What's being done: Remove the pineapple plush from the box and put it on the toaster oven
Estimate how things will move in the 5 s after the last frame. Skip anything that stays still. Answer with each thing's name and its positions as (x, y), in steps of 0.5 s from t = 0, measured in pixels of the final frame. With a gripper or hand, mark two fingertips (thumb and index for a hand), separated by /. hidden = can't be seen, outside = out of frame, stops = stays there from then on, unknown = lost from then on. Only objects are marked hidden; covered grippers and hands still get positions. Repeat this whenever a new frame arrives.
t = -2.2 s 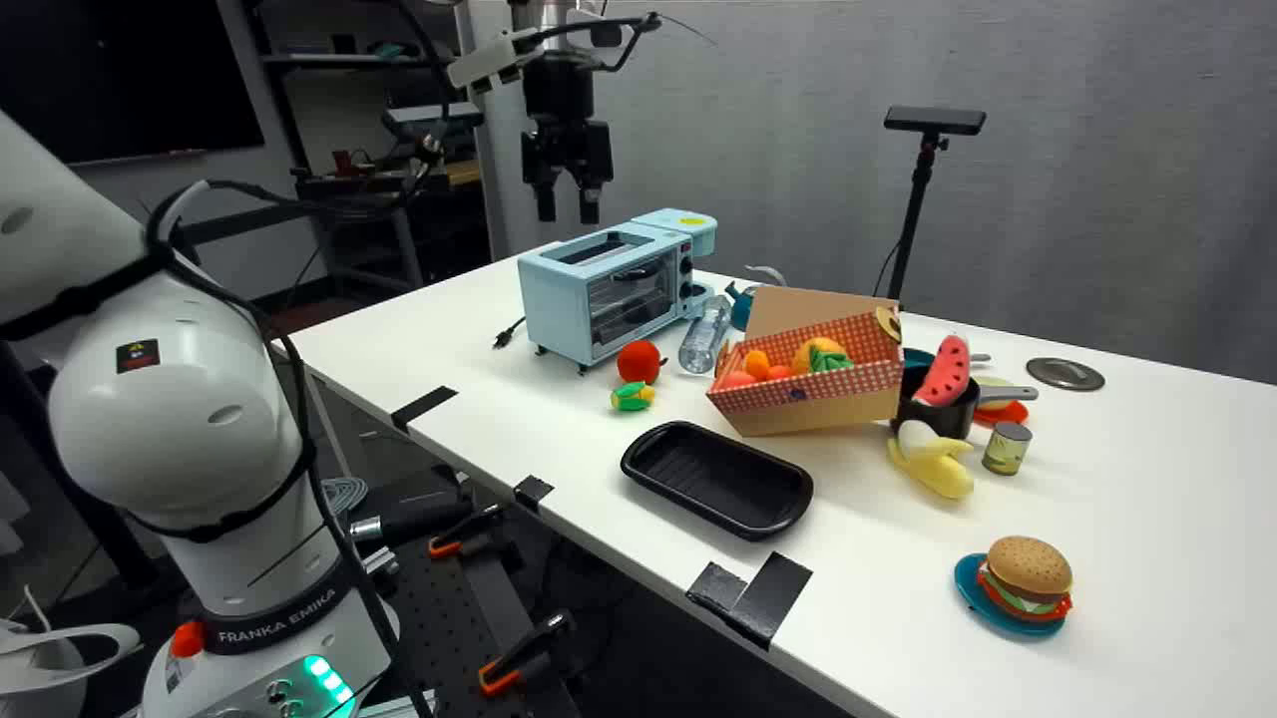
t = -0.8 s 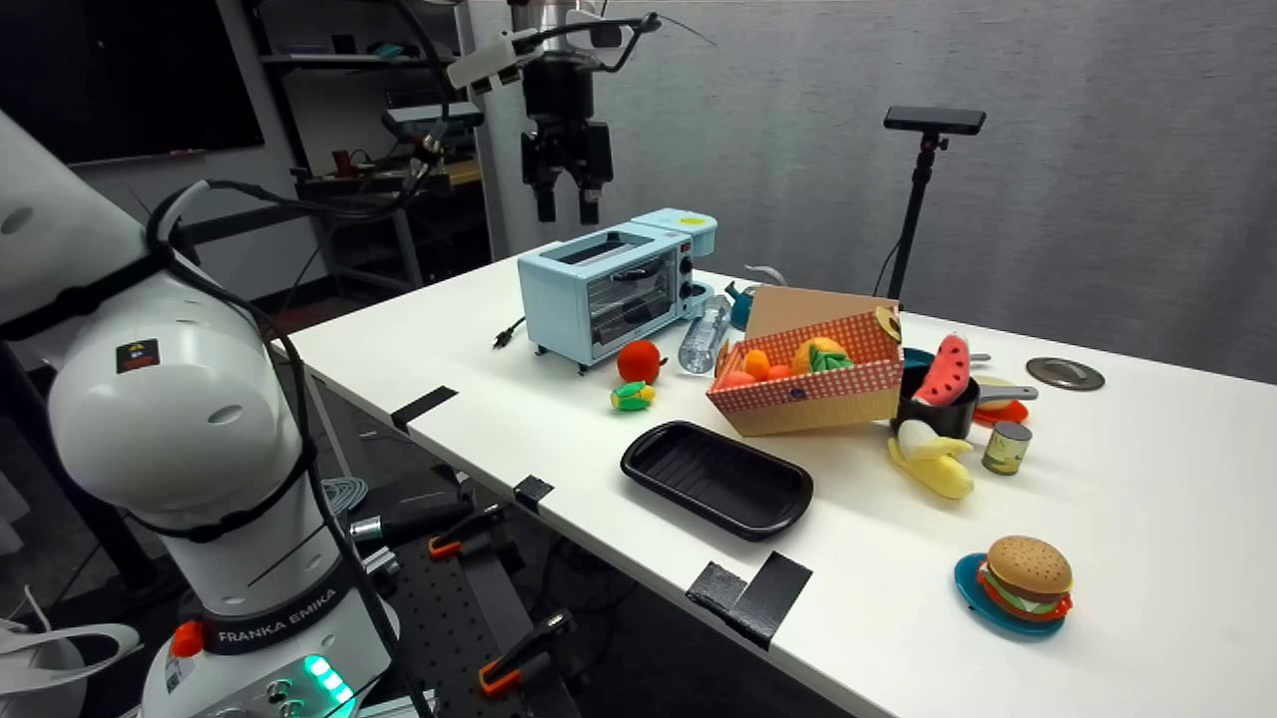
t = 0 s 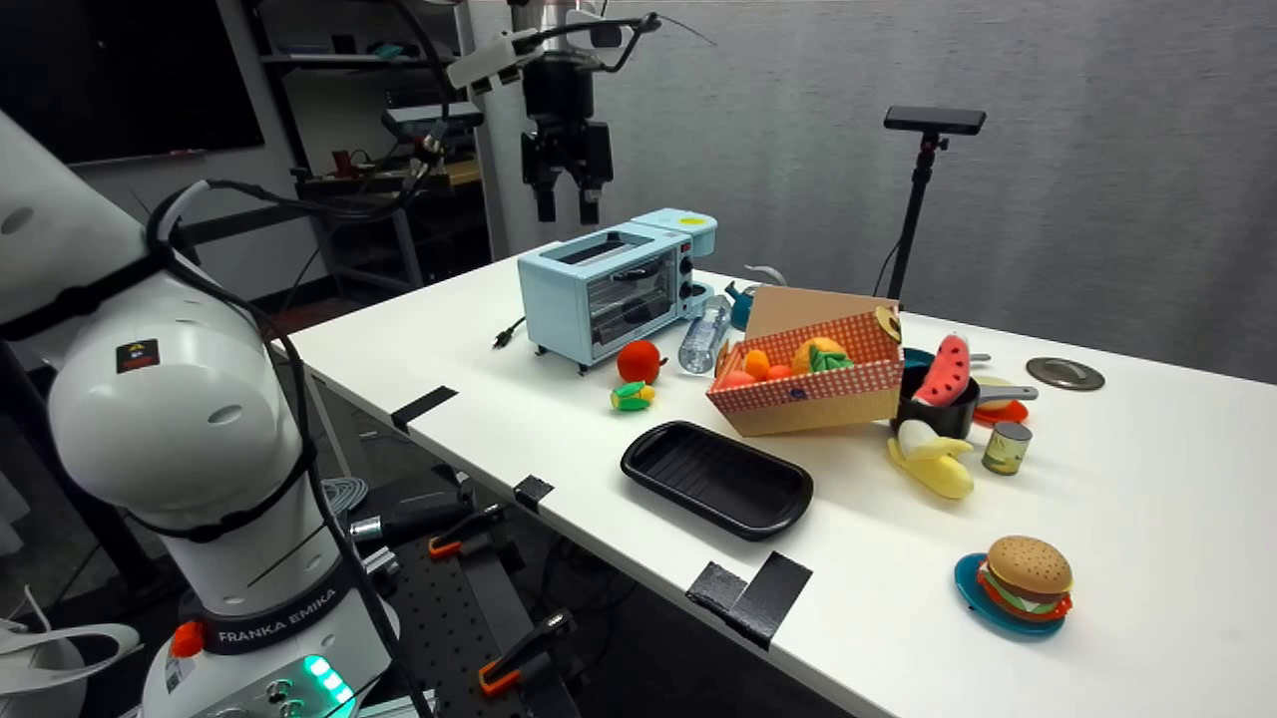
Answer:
human hand: outside outside outside outside outside outside outside outside outside (34, 461)/(40, 485) (47, 480)/(61, 506)
gripper: (591, 224)/(551, 223) (591, 226)/(552, 225) (590, 227)/(552, 226) (596, 225)/(560, 223) (605, 223)/(569, 220) (723, 180)/(677, 181) (772, 161)/(719, 164) (748, 221)/(697, 219) (769, 255)/(716, 250) (796, 296)/(742, 287) (814, 314)/(761, 304)

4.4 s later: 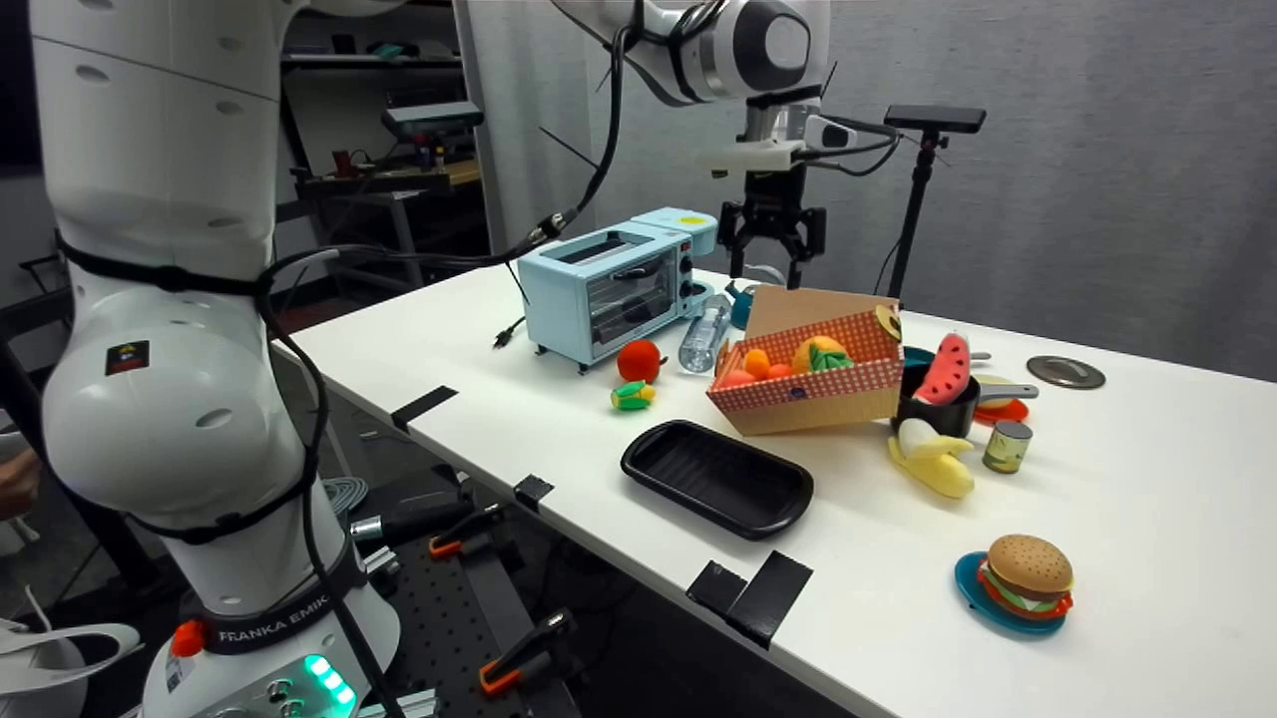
pineapple plush: (820, 361) (820, 361) (820, 361) (820, 361) (820, 362) (820, 361) (816, 337) (807, 295) (770, 252) (718, 211) (679, 183)
human hand: (32, 457)/(36, 481) (44, 476)/(57, 502) (57, 495)/(78, 523) (66, 510)/(88, 537) (74, 522)/(93, 542) (56, 495)/(70, 522) outside outside outside outside outside
gripper: (792, 289)/(739, 280) (808, 312)/(755, 302) (846, 324)/(791, 318) (851, 340)/(797, 333) (844, 362)/(791, 352) (831, 371)/(801, 365) (821, 355)/(809, 352) (812, 300)/(801, 298) (777, 254)/(766, 253) (714, 205)/(703, 206) (683, 178)/(672, 180)

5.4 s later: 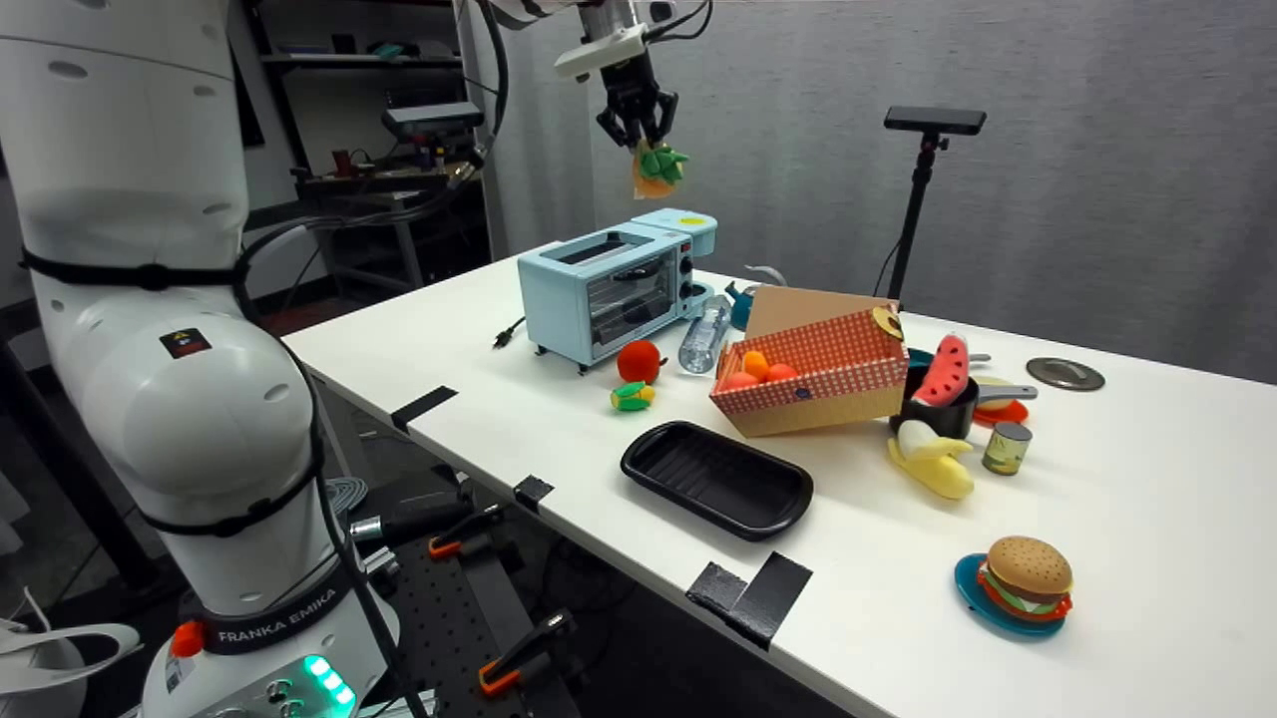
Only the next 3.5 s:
pineapple plush: (657, 172) (630, 166) (619, 168) (596, 164) (575, 166) (579, 186) (589, 247) (589, 247)
gripper: (660, 166)/(649, 169) (630, 160)/(620, 163) (618, 162)/(608, 165) (595, 160)/(585, 164) (577, 159)/(561, 166) (595, 147)/(554, 165) (609, 144)/(565, 165) (609, 143)/(565, 164)

